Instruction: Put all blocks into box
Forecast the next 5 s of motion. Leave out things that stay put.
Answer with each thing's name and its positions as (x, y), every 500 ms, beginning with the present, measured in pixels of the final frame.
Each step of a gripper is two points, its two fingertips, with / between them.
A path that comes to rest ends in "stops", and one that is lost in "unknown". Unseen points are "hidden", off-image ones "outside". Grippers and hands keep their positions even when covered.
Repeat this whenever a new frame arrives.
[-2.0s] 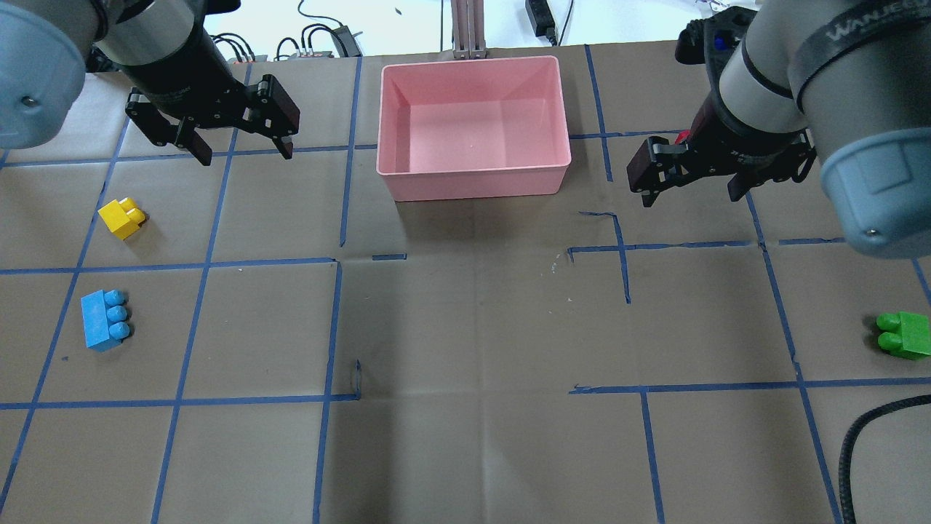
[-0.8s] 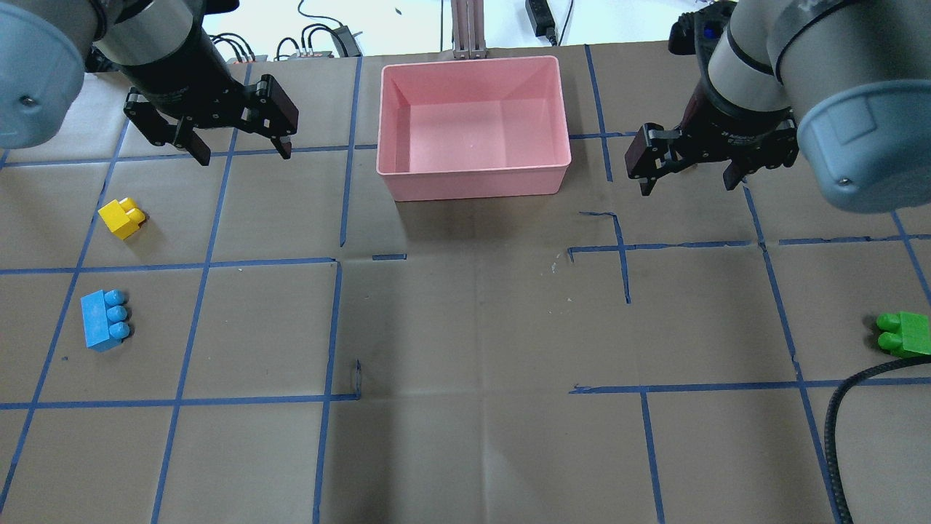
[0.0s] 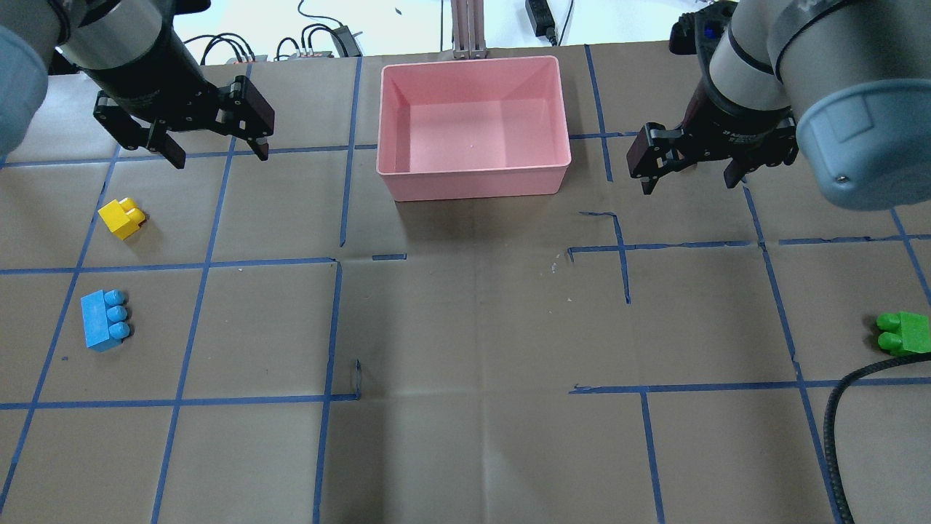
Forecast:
blue block: (105, 319) (105, 319) (105, 319) (105, 319) (105, 319) (105, 319) (105, 319) (105, 319) (104, 321) (97, 317) (73, 295)
robot's left gripper: (185, 163)/(260, 154) (47, 182)/(123, 161) outside outside/(14, 243) (11, 300)/(69, 270) (49, 322)/(99, 292) (68, 327)/(115, 298) (78, 323)/(122, 294) (84, 326)/(126, 298) (95, 323)/(124, 304) (68, 297)/(98, 278)
robot's right gripper: (648, 188)/(724, 183) (681, 183)/(757, 178) (793, 184)/(868, 176) (849, 223)/(923, 213) (889, 236)/outside (885, 264)/outside (881, 280)/outside (884, 295)/outside (884, 311)/outside (887, 327)/outside (882, 333)/outside

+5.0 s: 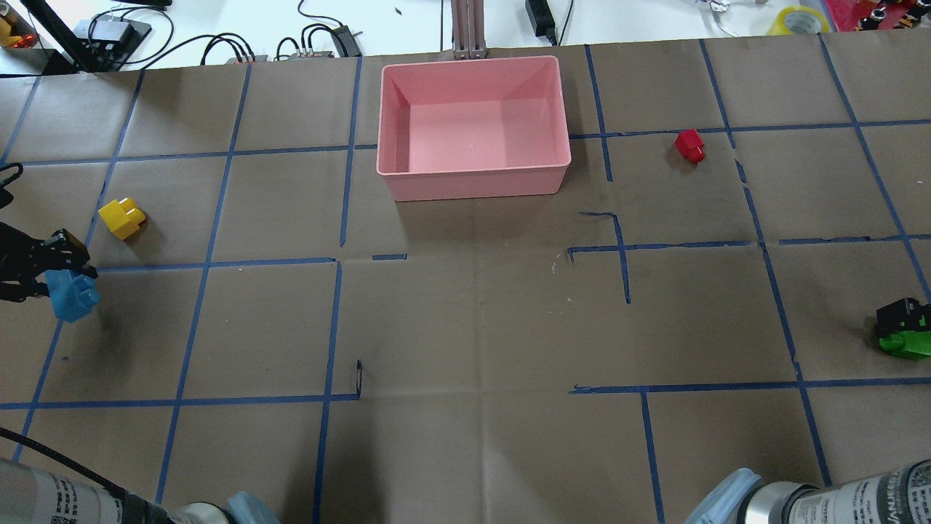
blue block: (71, 294) (54, 206) (157, 130) (299, 113) (427, 123) (431, 122) (428, 143) stops
green block: (908, 339) (910, 340) (913, 342) hidden hidden hidden (848, 148) (726, 127) (598, 105) (471, 83) (485, 133)
robot's left gripper: (65, 293)/(95, 274) (32, 213)/(67, 195) (136, 121)/(175, 110) (335, 104)/(373, 97) (416, 120)/(450, 115) (418, 118)/(450, 113) (391, 89)/(442, 84) (297, 59)/(356, 52) (146, 68)/(208, 57) (26, 123)/(85, 100) (37, 164)/(87, 132)
robot's right gripper: (882, 333)/outside (883, 334)/outside (888, 336)/(928, 343) (899, 335)/outside outside outside (825, 154)/(871, 146) (662, 126)/(703, 124) (523, 75)/(561, 72) (443, 81)/(477, 75) (436, 86)/(478, 79)

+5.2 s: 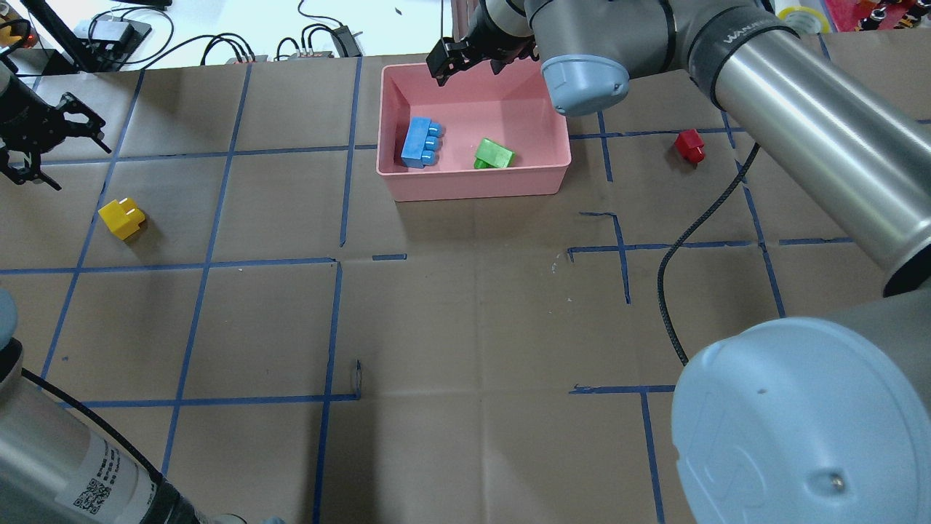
yellow block: (122, 218) (122, 218) (122, 218) (122, 218) (122, 218) (122, 218) (120, 215) (138, 193) (210, 148) (283, 103) (356, 79)
red block: (689, 146) (689, 146) (689, 146) (689, 146) (689, 146) (689, 146) (690, 146) (699, 145) (719, 139) (740, 133) (757, 130)
robot's left gripper: (59, 186)/(104, 152) (84, 225)/(124, 191) (90, 234)/(129, 200) (97, 229)/(134, 195) (108, 233)/(143, 200) (110, 232)/(142, 202) (118, 229)/(140, 207) (101, 205)/(124, 183) (109, 129)/(141, 111) (218, 71)/(255, 58) (349, 83)/(384, 74)
robot's right gripper: (443, 79)/(494, 69) (532, 70)/(586, 58) (686, 110)/(747, 105) (719, 158)/(775, 154) (689, 160)/(736, 152) (681, 130)/(724, 116) (674, 143)/(714, 127) (670, 153)/(708, 140) (678, 148)/(695, 142) (696, 132)/(713, 127) (741, 135)/(761, 129)

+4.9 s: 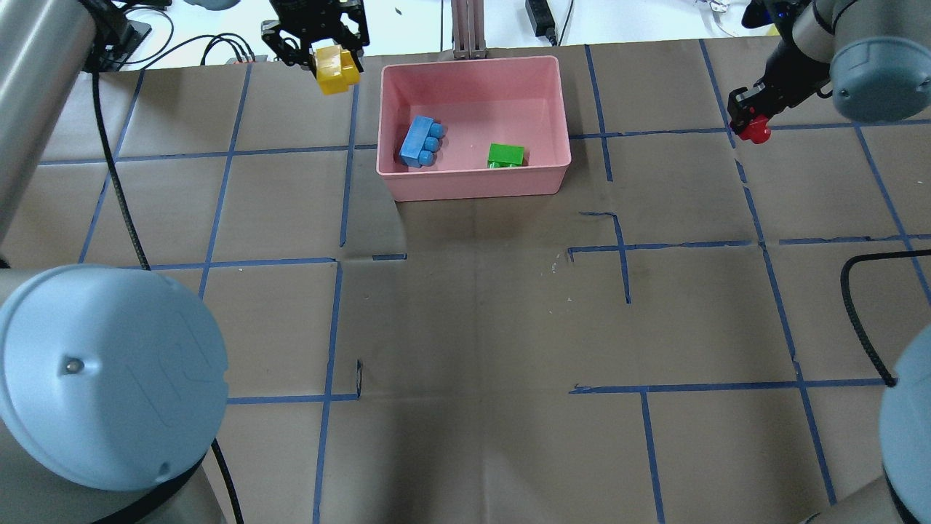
yellow block: (336, 70) (410, 102) (426, 111) (454, 124) (482, 138) stops
red block: (755, 128) (761, 135) (735, 133) (710, 130) (686, 128) (604, 118) (517, 108) (483, 80) (464, 130) (445, 156) (444, 157)
robot's left gripper: (320, 77)/(356, 68) (394, 105)/(426, 98) (411, 115)/(441, 108) (391, 80)/(442, 65) (326, 81)/(386, 68) (272, 133)/(339, 129) (245, 151)/(314, 149) (238, 146)/(309, 142) (231, 147)/(303, 144) (219, 147)/(291, 147) (218, 150)/(290, 146)
robot's right gripper: (734, 131)/(753, 126) (739, 137)/(762, 133) (714, 133)/(738, 131) (701, 130)/(726, 129) (666, 128)/(690, 127) (586, 113)/(608, 114) (504, 108)/(524, 109) (472, 79)/(506, 79) (463, 68)/(516, 68) (470, 64)/(524, 63) (516, 51)/(580, 45)

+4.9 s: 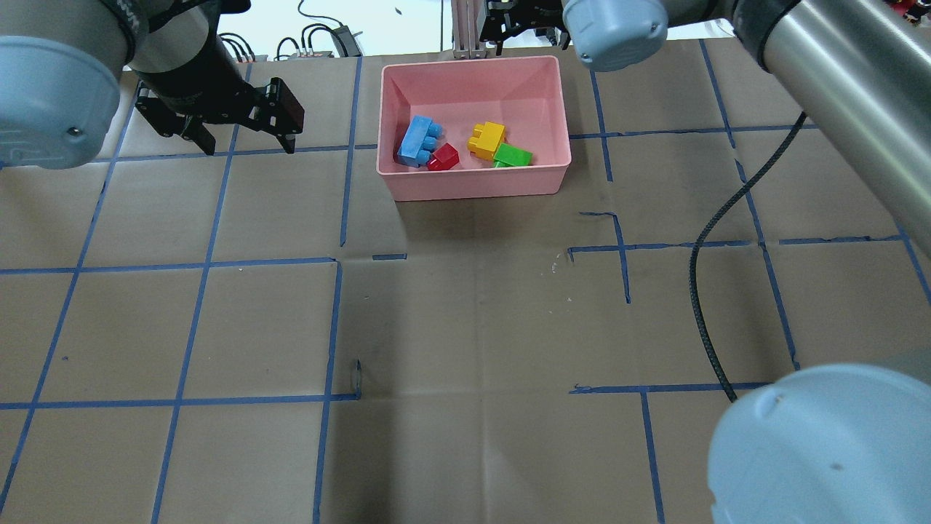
robot's right gripper: (501, 51)/(562, 47) (563, 60)/(641, 49) (607, 112)/(693, 96) (621, 180)/(708, 167) (661, 204)/(753, 199) (695, 238)/(788, 240) (661, 211)/(744, 214) (642, 205)/(724, 206) (633, 213)/(716, 213) stops

